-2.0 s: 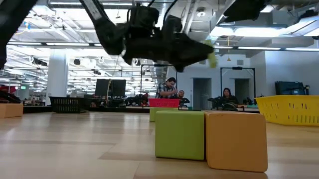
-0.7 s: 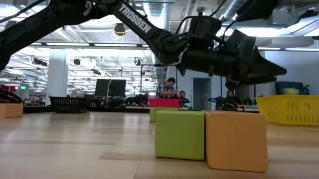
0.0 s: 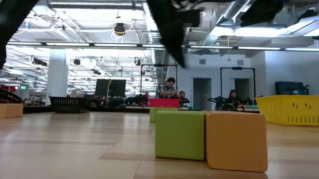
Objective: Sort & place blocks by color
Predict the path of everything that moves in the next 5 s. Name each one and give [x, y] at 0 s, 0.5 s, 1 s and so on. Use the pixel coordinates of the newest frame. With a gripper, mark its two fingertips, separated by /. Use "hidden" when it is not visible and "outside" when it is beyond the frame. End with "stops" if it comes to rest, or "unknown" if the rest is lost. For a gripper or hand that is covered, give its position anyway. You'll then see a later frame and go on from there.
robot's left gripper: [180, 67]/[180, 67] [124, 70]/[123, 71] [149, 54]/[140, 44] [167, 60]/[149, 50] [184, 83]/[166, 78] [192, 91]/[177, 89] [203, 105]/[192, 107] [177, 86]/[164, 79] [111, 71]/[91, 62] [38, 90]/outside [107, 66]/[78, 54]
robot's right gripper: [241, 20]/[241, 26] [243, 28]/[239, 36] [230, 41]/[222, 49] [238, 38]/[209, 47] [244, 26]/[217, 46] [272, 13]/[243, 41] [278, 10]/[248, 40] [277, 17]/[248, 43] [244, 23]/[225, 51] outside/[240, 27] outside/[246, 27]

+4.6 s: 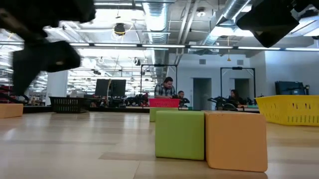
teal block: hidden hidden hidden hidden hidden [129, 51] [103, 67] [77, 83] [74, 88] [75, 89] hidden
robot's left gripper: [12, 94]/outside [145, 47]/[121, 36] [193, 97]/[187, 101] [182, 133]/[172, 144] [180, 124]/[178, 126] [116, 50]/[118, 52] [73, 66]/[78, 68] [66, 78]/[70, 79] [69, 86]/[74, 87] [72, 85]/[79, 87] [75, 87]/[86, 88]
robot's right gripper: outside/[241, 28] outside/[252, 24] outside/[267, 27] outside/[258, 34] outside/[245, 39] [274, 6]/[241, 42] [253, 40]/[228, 57] [226, 31]/[217, 39] [229, 36]/[224, 40] [225, 40]/[223, 43] [224, 49]/[223, 54]

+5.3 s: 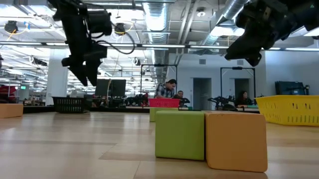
robot's left gripper: [87, 86]/[94, 86] [76, 60]/[61, 45] outside outside outside outside outside outside outside outside outside
robot's right gripper: [226, 52]/[225, 58] [217, 38]/[214, 48] [200, 40]/[194, 48] [193, 54]/[189, 60] [196, 59]/[192, 65] [196, 59]/[192, 65] [195, 59]/[191, 65] [195, 59]/[191, 65] [195, 60]/[191, 66] [196, 60]/[192, 66] [197, 62]/[193, 67]

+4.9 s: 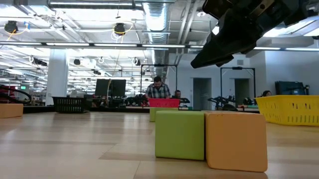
robot's left gripper: outside outside outside outside outside [72, 14]/[68, 12] outside outside outside outside outside
robot's right gripper: [197, 61]/[193, 67] [197, 62]/[193, 68] [201, 68]/[197, 73] [201, 68]/[197, 73] [195, 66]/[191, 70] [165, 30]/[164, 35] outside outside outside outside outside

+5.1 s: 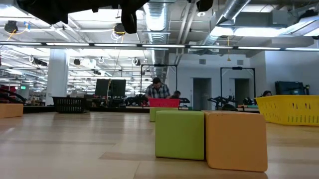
yellow block: hidden hidden [181, 1] [244, 38] [305, 75] [301, 79] hidden hidden hidden hidden hidden
robot's left gripper: outside outside [164, 1]/outside [137, 33]/[140, 24] [136, 36]/[141, 31] [136, 37]/[140, 33] [138, 38]/[139, 34] [156, 60]/[155, 56] [160, 69]/[162, 65] [161, 70]/[163, 65] [157, 73]/[159, 70]
robot's right gripper: outside outside outside [274, 66]/[268, 68] [301, 83]/[297, 84] [296, 88]/[294, 89] [282, 81]/[280, 84] [236, 41]/[233, 47] [225, 56]/[228, 59] [227, 95]/[238, 96] [230, 114]/[241, 114]

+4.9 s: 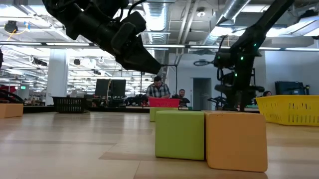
teal block: hidden hidden [216, 88] [185, 74] [163, 62] [160, 58] [159, 56] [140, 45] [81, 78] [72, 89] hidden
robot's left gripper: [158, 72]/[160, 69] [152, 66]/[154, 64] [122, 61]/[127, 57] [133, 47]/[128, 45] [153, 43]/[143, 43] [162, 50]/[153, 52] [157, 52]/[155, 52] [138, 44]/[138, 45] [81, 76]/[82, 77] [71, 88]/[72, 89] [68, 84]/[75, 90]
robot's right gripper: [229, 111]/[240, 110] [232, 117]/[239, 116] [212, 88]/[215, 89] [170, 61]/[170, 67] [161, 55]/[158, 64] [160, 52]/[157, 61] [162, 48]/[157, 61] [163, 55]/[158, 73] [162, 53]/[157, 72] [164, 47]/[158, 69] [166, 49]/[159, 71]

